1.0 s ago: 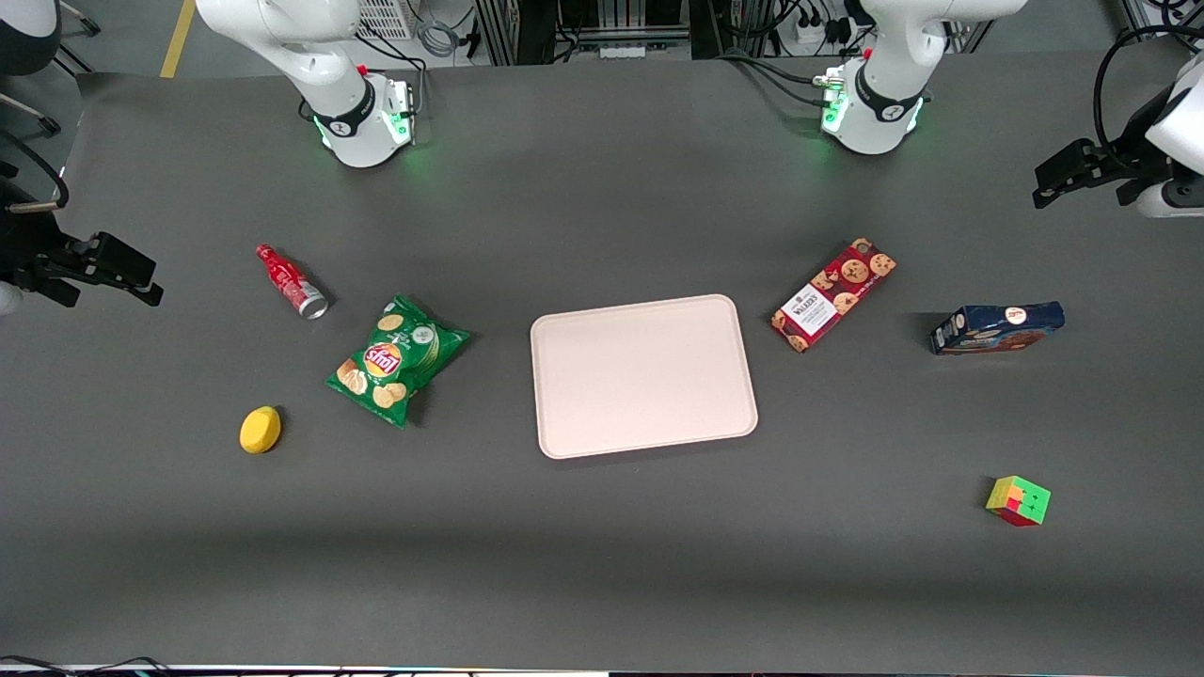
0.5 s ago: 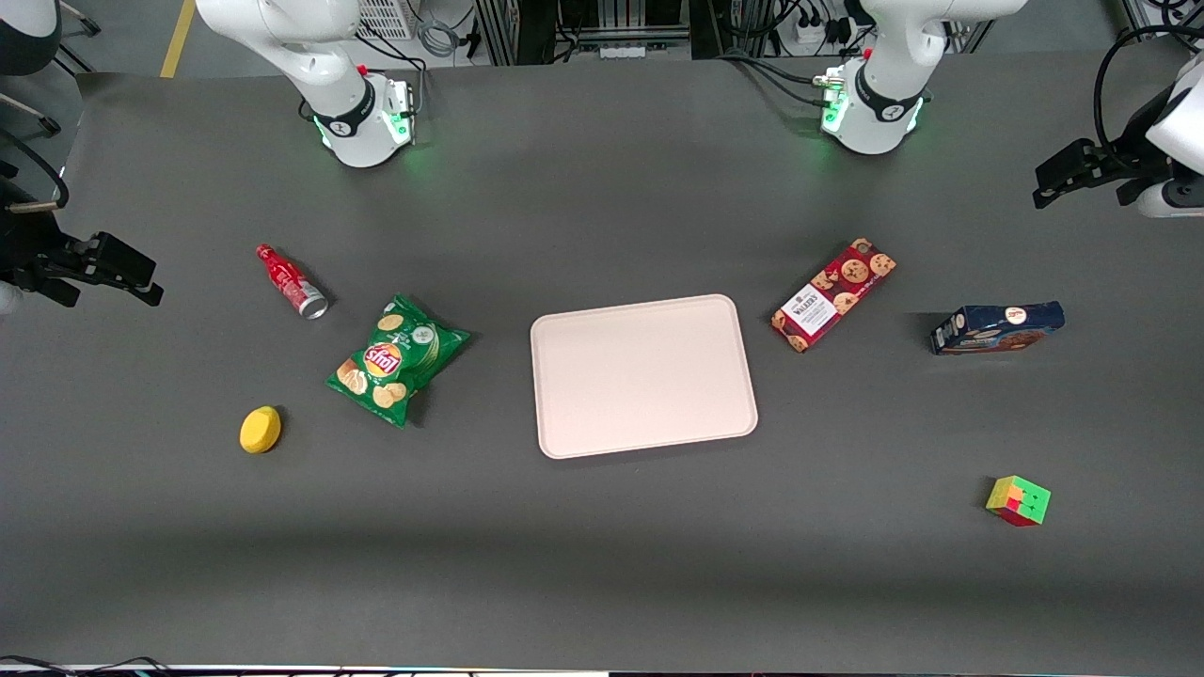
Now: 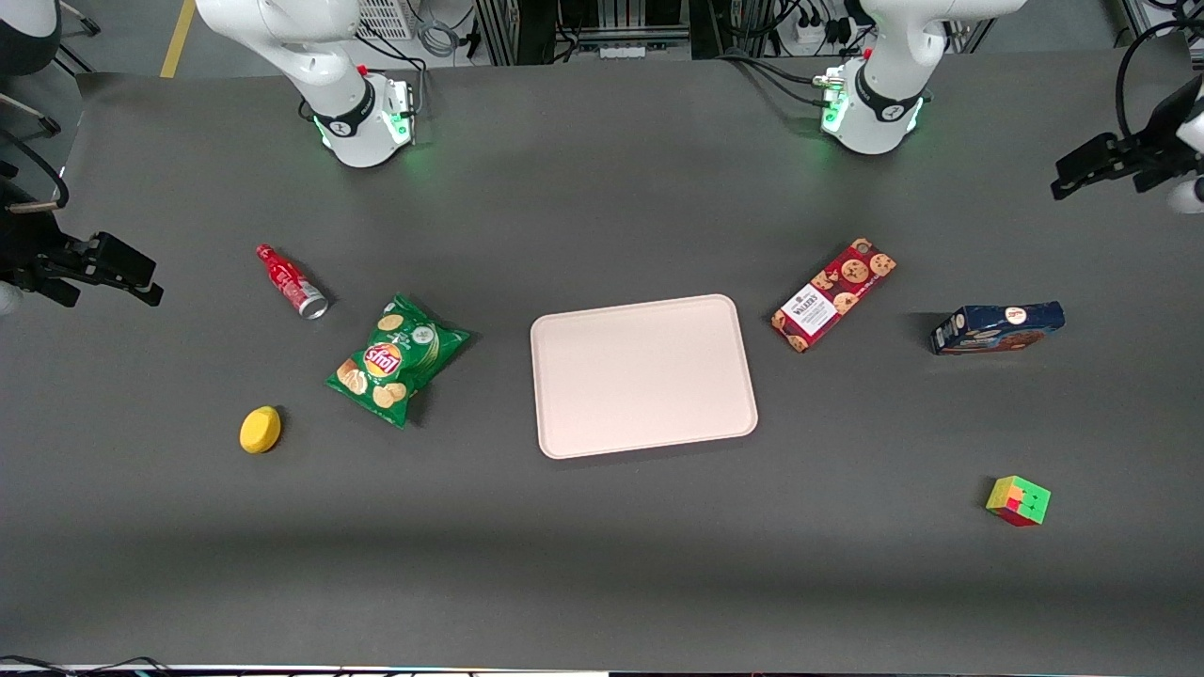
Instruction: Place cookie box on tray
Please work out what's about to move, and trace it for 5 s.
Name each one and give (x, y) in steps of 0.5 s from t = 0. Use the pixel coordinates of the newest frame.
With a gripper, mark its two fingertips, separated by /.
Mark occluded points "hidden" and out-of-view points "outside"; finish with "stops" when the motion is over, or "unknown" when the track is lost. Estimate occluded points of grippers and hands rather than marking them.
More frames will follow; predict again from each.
dark blue cookie box: (997, 329) (997, 329) (997, 329) (997, 329) (997, 329) (997, 329) (997, 330) (997, 334) (1007, 328) (982, 258) (844, 252)
right gripper: (1053, 182)/(1055, 197) (1119, 166)/(1130, 177) (1166, 184)/(1153, 250) (1079, 244)/(1081, 300) (1039, 275)/(1054, 327) (1024, 297)/(1035, 343) (1011, 311)/(1020, 349) (1007, 317)/(1012, 344) (1025, 309)/(1022, 335) (1001, 238)/(998, 261) (852, 241)/(860, 256)

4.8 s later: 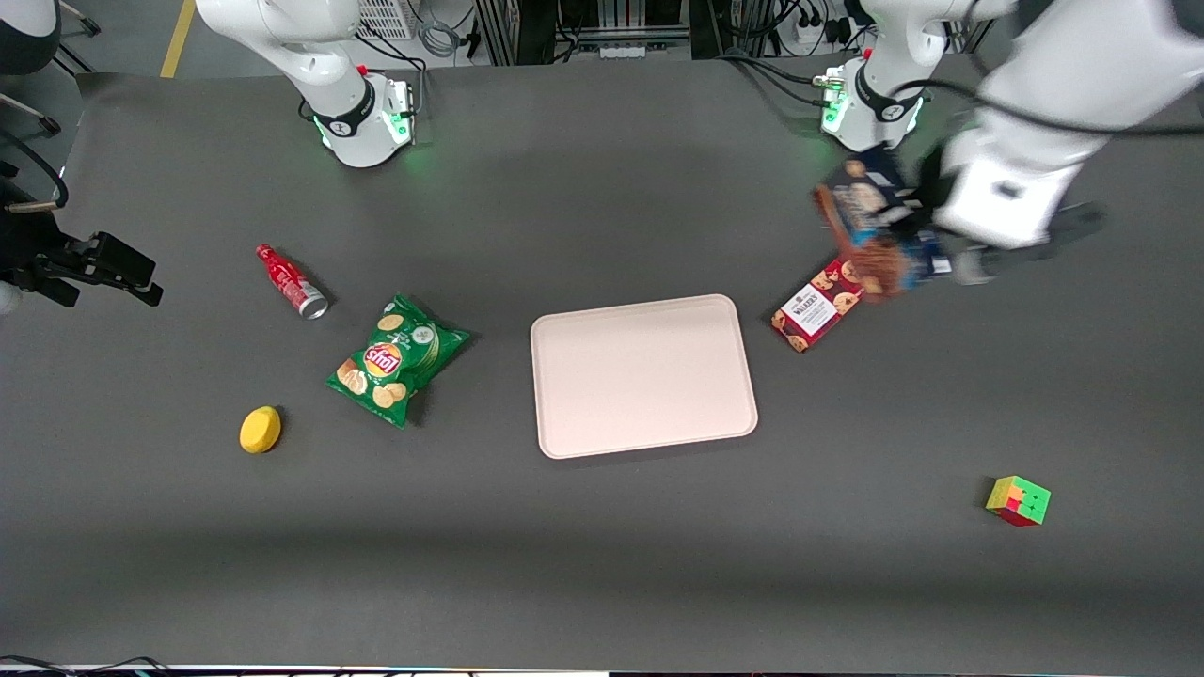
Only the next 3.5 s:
dark blue cookie box: (879, 226) (783, 299) (726, 350) (731, 363) stops
right gripper: (892, 211)/(896, 231) (781, 295)/(796, 299) (714, 352)/(738, 346) (716, 362)/(745, 355) (740, 370)/(763, 344) (930, 251)/(937, 258) (989, 202)/(993, 219) (997, 186)/(1001, 201)

